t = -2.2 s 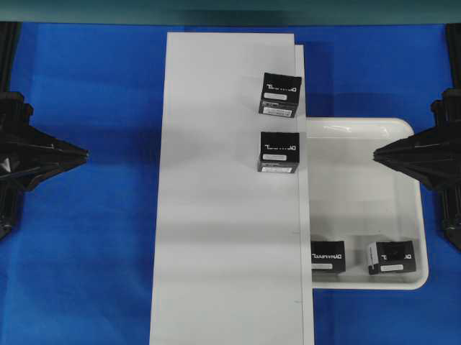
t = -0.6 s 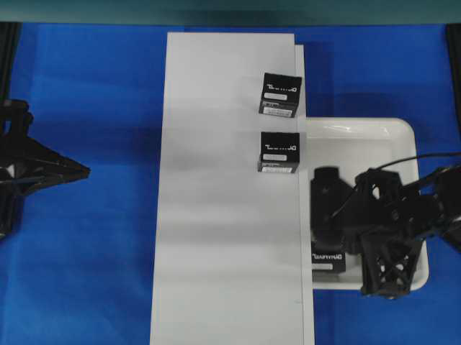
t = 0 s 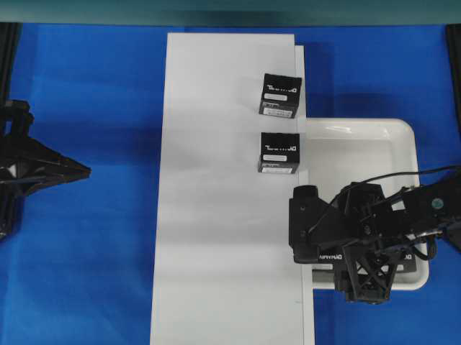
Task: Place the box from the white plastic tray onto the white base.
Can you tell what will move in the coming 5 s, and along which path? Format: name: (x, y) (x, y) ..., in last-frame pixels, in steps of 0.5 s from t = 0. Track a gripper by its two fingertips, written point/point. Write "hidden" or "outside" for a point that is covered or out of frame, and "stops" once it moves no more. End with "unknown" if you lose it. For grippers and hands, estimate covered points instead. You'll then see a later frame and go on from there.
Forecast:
black Dynamixel box: (326, 257) (326, 257) (326, 257) (327, 256) (336, 252) (351, 220) (341, 203) (311, 203) (290, 206) (287, 208) (284, 210)
robot's left gripper: (68, 162)/(68, 162) (68, 161)/(68, 161) (69, 159)/(69, 159) (70, 157)/(70, 157) (70, 155)/(70, 155) (71, 153)/(71, 153) (70, 152)/(70, 152) stops
robot's right gripper: (335, 284)/(332, 232) (330, 284)/(328, 233) (324, 283)/(322, 234) (319, 280)/(318, 237) (328, 272)/(328, 244) (348, 240)/(350, 208) (345, 223)/(348, 189) (302, 222)/(306, 189) (281, 230)/(284, 198) (277, 237)/(279, 206) (275, 235)/(277, 205)

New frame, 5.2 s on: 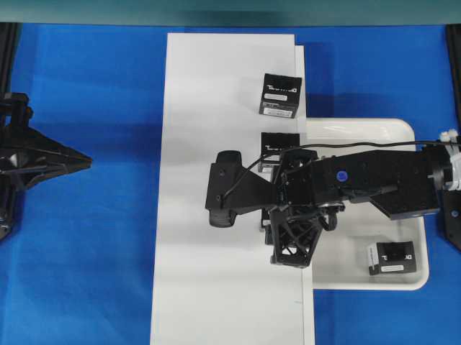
robot's left gripper: (69, 149)/(69, 149) (69, 149)/(69, 149) (69, 150)/(69, 150) (68, 154)/(68, 154) (70, 158)/(70, 158) (67, 157)/(67, 157) (63, 161)/(63, 161) (63, 165)/(63, 165) (54, 164)/(54, 164) (46, 161)/(46, 161) (43, 162)/(43, 162)
robot's right gripper: (274, 237)/(276, 206) (278, 236)/(280, 206) (279, 244)/(281, 199) (279, 240)/(280, 190) (271, 236)/(275, 184) (282, 217)/(286, 160) (313, 206)/(314, 147) (359, 200)/(358, 139) (399, 196)/(395, 135) (414, 197)/(408, 136) (417, 198)/(411, 139)

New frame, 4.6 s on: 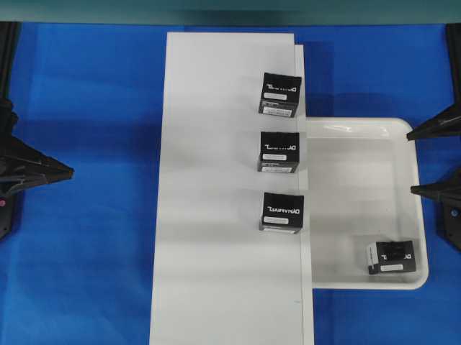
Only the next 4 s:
robot's right gripper: (416, 196)/(410, 136) (416, 199)/(410, 140) (433, 197)/(426, 137) (439, 197)/(431, 137) (438, 201)/(429, 142) stops

